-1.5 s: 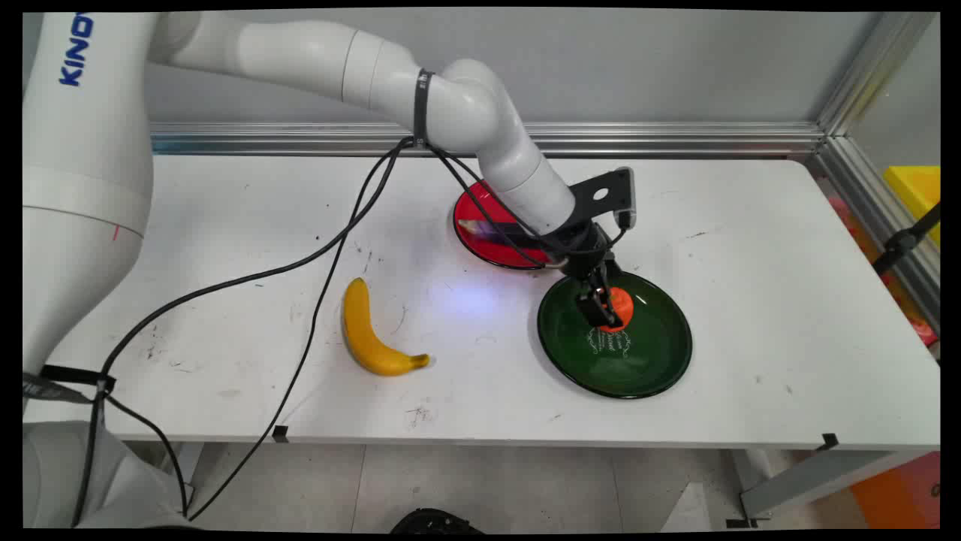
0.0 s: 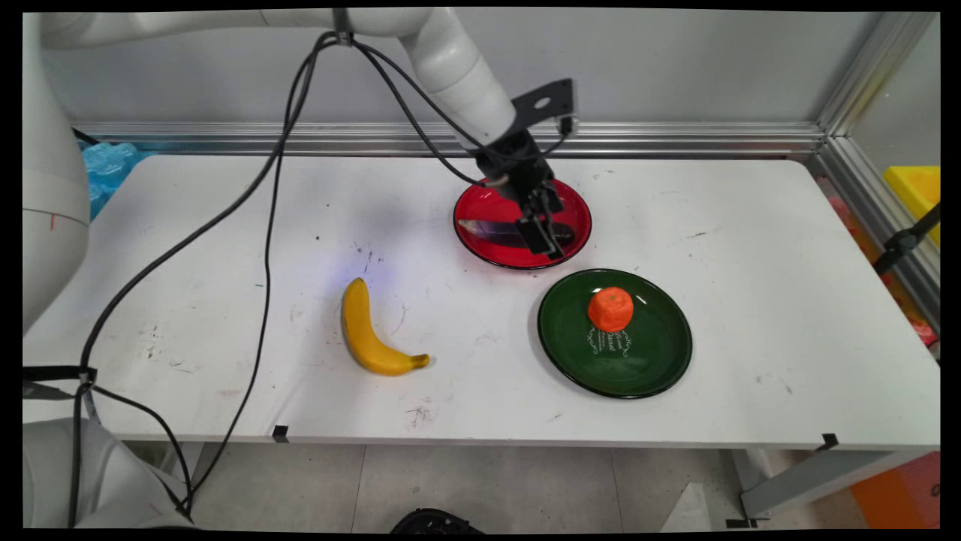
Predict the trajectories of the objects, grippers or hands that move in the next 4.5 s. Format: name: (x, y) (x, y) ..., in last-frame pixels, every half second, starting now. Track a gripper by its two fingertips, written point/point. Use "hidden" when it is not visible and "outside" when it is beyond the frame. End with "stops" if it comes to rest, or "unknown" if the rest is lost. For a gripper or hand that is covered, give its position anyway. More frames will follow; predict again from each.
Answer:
purple eggplant: (520, 234) (520, 234) (520, 234) (520, 234) (520, 233) (529, 226) (552, 220) (576, 251) (599, 287) (617, 316)
black robot gripper: (556, 257)/(563, 212) (525, 244)/(536, 203) (506, 238)/(520, 200) (507, 244)/(520, 209) (511, 244)/(518, 223) (522, 236)/(528, 220) (545, 231)/(550, 214) (566, 262)/(571, 245) (587, 299)/(591, 281) (604, 329)/(608, 310)

